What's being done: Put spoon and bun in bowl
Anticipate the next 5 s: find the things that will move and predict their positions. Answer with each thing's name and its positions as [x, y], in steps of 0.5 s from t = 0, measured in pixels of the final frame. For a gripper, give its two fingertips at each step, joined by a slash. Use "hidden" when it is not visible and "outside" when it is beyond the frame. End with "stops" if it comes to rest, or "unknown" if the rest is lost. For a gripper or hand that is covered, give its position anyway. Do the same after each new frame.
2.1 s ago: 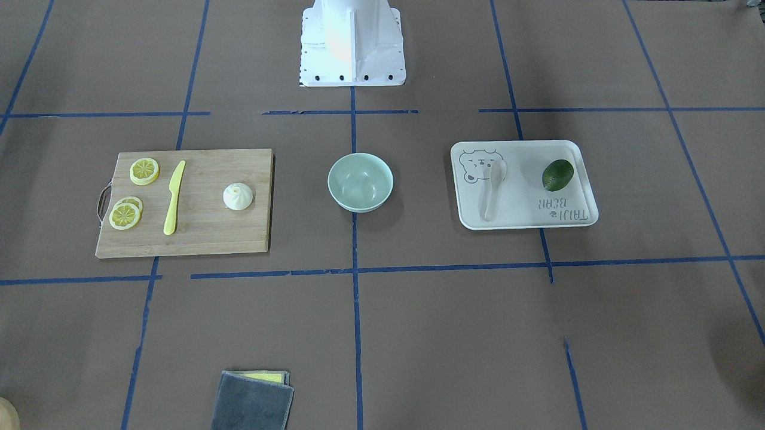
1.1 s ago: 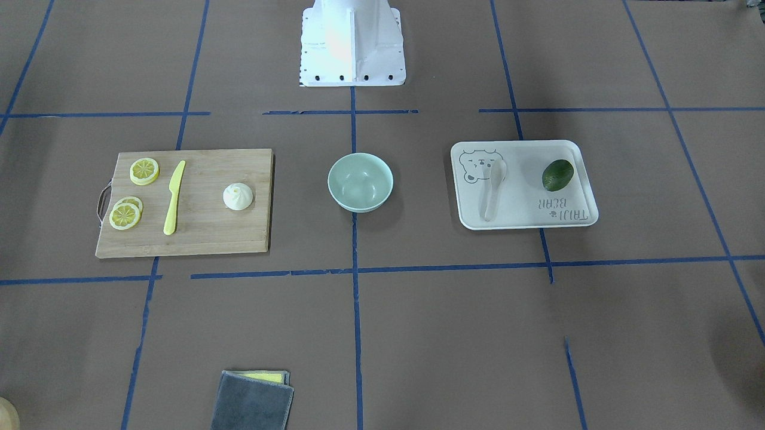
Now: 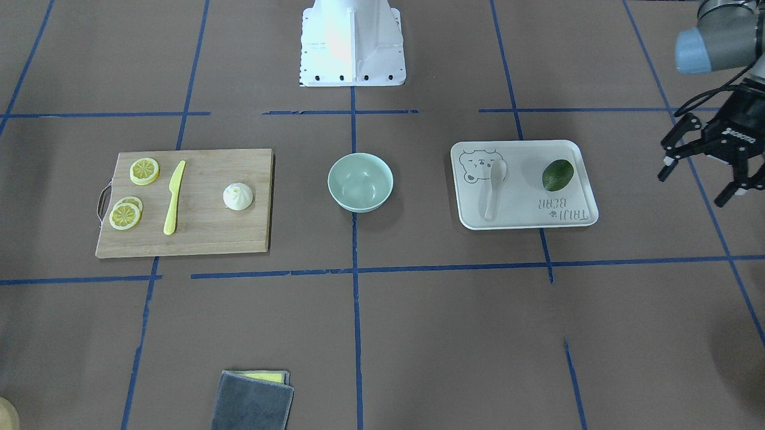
white spoon: [493, 190] [493, 190] [493, 190] [493, 190] [493, 190] [493, 190] [472, 194] [411, 197] [370, 195] stops
robot's left gripper: [723, 203]/[668, 180] [590, 209]/[544, 196] [526, 195]/[487, 186] [510, 199]/[474, 191] [497, 201]/[479, 197] [494, 204]/[491, 203] [471, 208]/[468, 207] [391, 204]/[388, 205] [379, 201]/[372, 202] [437, 197]/[395, 194] [636, 235]/[582, 216]

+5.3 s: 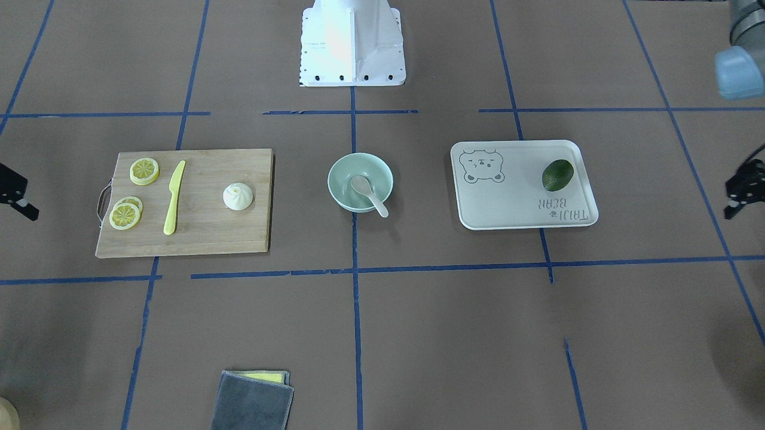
white round bun: [238, 196] [238, 196] [238, 196] [238, 196] [238, 196] [238, 196] [239, 195] [258, 193] [298, 188] [338, 182] [356, 180]
robot's left gripper: outside/[727, 214] outside outside outside outside outside outside outside outside outside outside
robot's right gripper: [32, 218]/outside [156, 197]/[107, 220] [229, 175]/[181, 191] [249, 181]/[209, 193] [248, 193]/[215, 202] [246, 193]/[229, 198] [245, 192]/[233, 195] [247, 189]/[244, 190] [303, 173]/[301, 174] [351, 172]/[349, 172] [366, 167]/[342, 171]

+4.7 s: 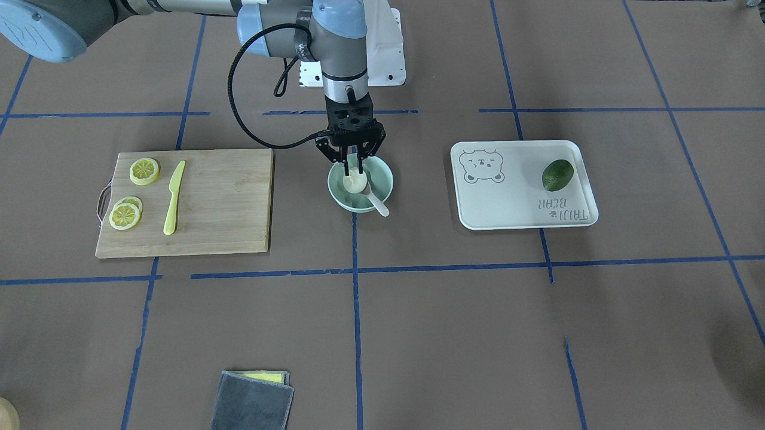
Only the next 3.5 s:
robot's right gripper: [354, 171]/[350, 172] [368, 166]/[330, 174] [271, 208]/[220, 227] [7, 246]/outside outside outside outside outside

